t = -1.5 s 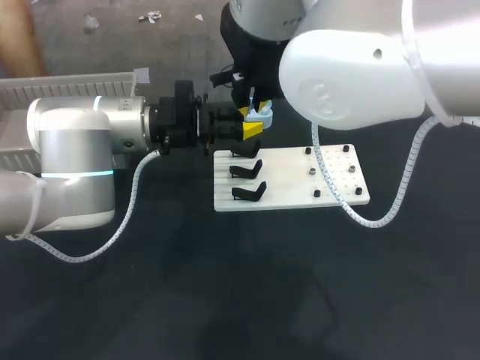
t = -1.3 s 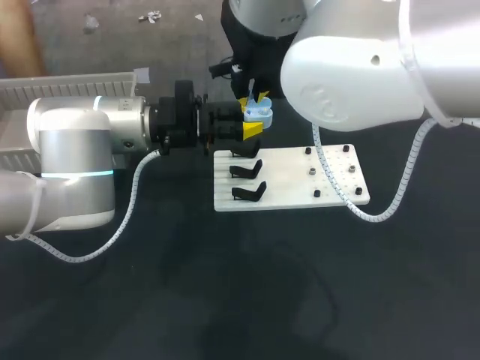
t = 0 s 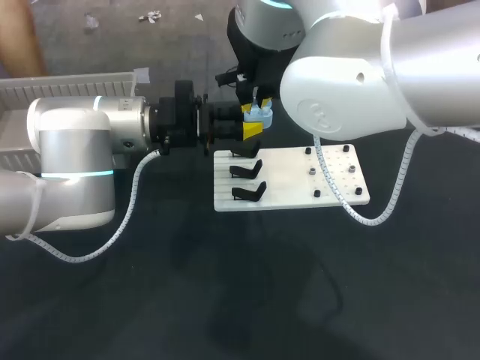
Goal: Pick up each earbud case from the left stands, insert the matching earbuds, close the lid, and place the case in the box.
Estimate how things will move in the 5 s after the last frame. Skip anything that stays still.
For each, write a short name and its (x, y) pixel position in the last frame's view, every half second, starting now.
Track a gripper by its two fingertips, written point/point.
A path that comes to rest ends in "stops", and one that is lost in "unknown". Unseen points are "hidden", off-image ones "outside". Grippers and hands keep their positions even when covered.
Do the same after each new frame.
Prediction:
light blue earbud case: (258, 115) (258, 115) (258, 115) (258, 115) (258, 116) (258, 116) (258, 115) (258, 115) (258, 115) (253, 112) (213, 88)
light blue earbud: (255, 101) (255, 102) (254, 105) (254, 106) (253, 107) (253, 108) (251, 107) (252, 112) (252, 112) hidden hidden
robot's left gripper: (261, 116)/(262, 125) (261, 116)/(262, 125) (261, 116)/(262, 125) (261, 116)/(262, 125) (261, 117)/(262, 125) (261, 117)/(262, 125) (261, 116)/(262, 125) (261, 116)/(262, 125) (261, 116)/(262, 125) (261, 116)/(262, 125) (220, 87)/(222, 96)
robot's right gripper: (250, 107)/(259, 104) (250, 107)/(259, 105) (249, 109)/(258, 107) (250, 112)/(258, 109) (249, 113)/(257, 109) (250, 113)/(258, 110) (246, 110)/(256, 105) (254, 85)/(269, 80) (256, 94)/(272, 89) (258, 102)/(275, 98) (273, 91)/(317, 86)

